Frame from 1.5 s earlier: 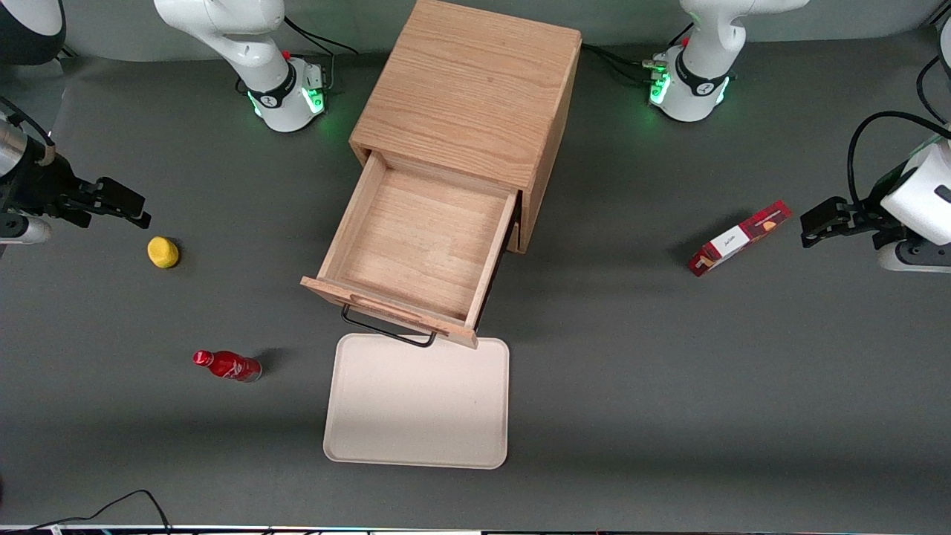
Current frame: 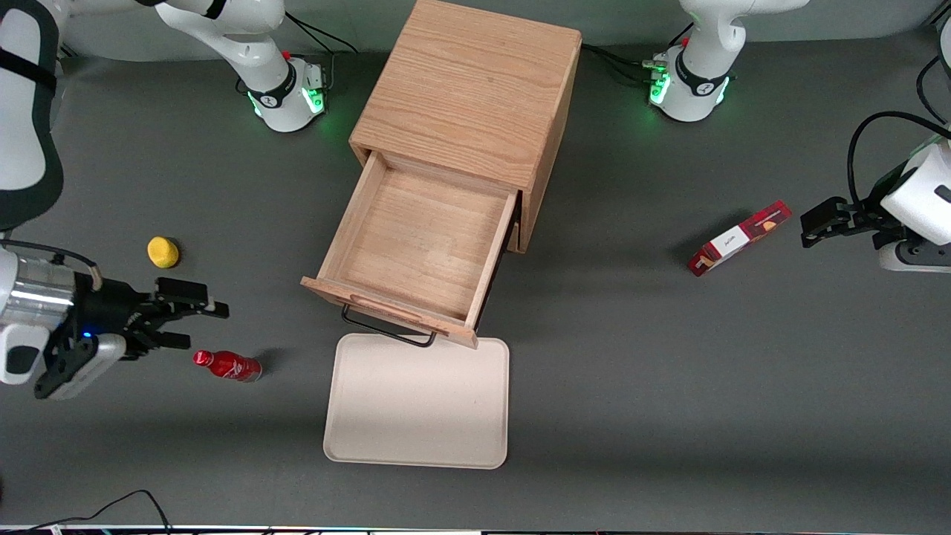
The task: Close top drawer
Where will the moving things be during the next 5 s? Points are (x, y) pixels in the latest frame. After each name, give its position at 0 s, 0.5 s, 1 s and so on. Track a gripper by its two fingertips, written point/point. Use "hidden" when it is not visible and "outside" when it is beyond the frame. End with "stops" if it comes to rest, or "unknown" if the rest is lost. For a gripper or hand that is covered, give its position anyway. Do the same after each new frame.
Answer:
wooden top drawer: (418, 247) (418, 247) (418, 247) (418, 247) (418, 247) (418, 247) (418, 247) (419, 244) (420, 240) (422, 236) (426, 226)
gripper: (192, 342)/(227, 314) (271, 380)/(306, 348) (314, 375)/(347, 340) (330, 375)/(362, 339) (346, 370)/(378, 334) (346, 371)/(378, 335) (349, 369)/(381, 333) (360, 362)/(390, 326) (355, 363)/(386, 327) (359, 352)/(389, 316) (363, 340)/(393, 304)

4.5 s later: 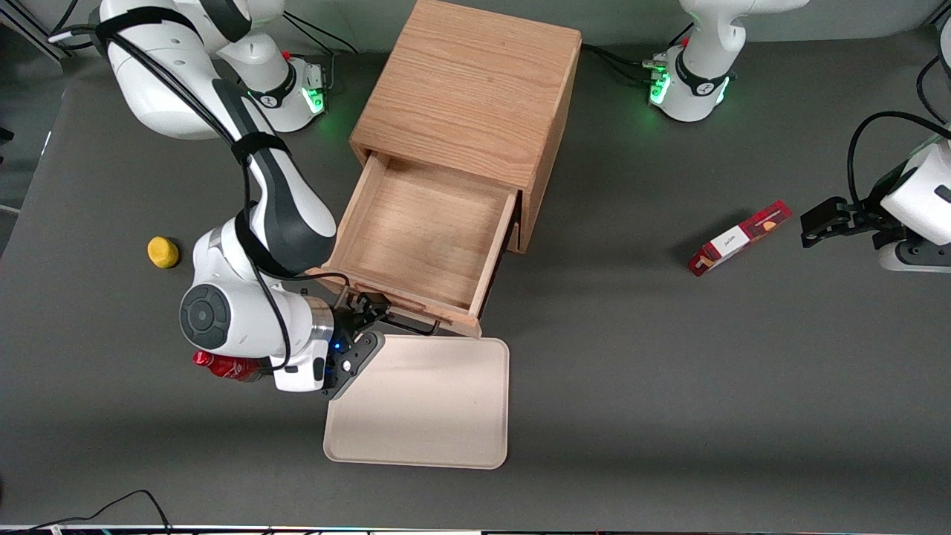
wooden top drawer: (422, 236) (426, 226) (429, 216) (438, 193) (446, 172) (455, 149) (458, 141) (460, 133) stops
gripper: (359, 353)/(389, 317) (363, 341)/(393, 305) (365, 330)/(396, 294) (378, 308)/(408, 272) (391, 284)/(421, 248) (407, 254)/(437, 218) (414, 239)/(443, 203) (413, 232)/(442, 196) (407, 227)/(437, 190) (385, 212)/(419, 174) (259, 249)/(304, 224)

